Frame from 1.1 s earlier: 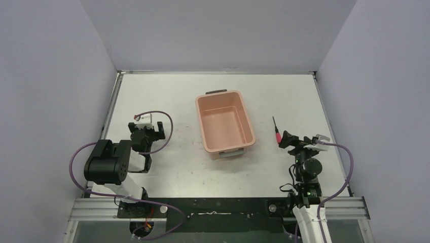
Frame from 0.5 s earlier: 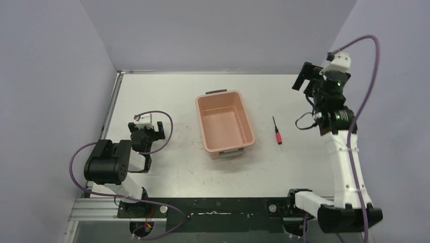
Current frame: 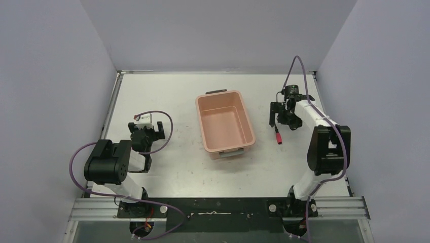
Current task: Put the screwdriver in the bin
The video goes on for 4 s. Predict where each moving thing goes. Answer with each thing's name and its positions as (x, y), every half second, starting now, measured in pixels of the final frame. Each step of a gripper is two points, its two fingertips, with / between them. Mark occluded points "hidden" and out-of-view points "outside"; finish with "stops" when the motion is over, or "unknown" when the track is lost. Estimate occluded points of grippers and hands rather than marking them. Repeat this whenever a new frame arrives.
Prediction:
red-handled screwdriver: (277, 130) (283, 123) (278, 102) (237, 113) (226, 134) (223, 136) stops
right gripper: (271, 126)/(292, 128) (280, 124)/(289, 125) (275, 105)/(281, 106) (235, 118)/(241, 117) (223, 137)/(232, 136) (221, 130)/(241, 128) (256, 105)/(272, 109) (270, 121)/(296, 126) (276, 128)/(308, 134)

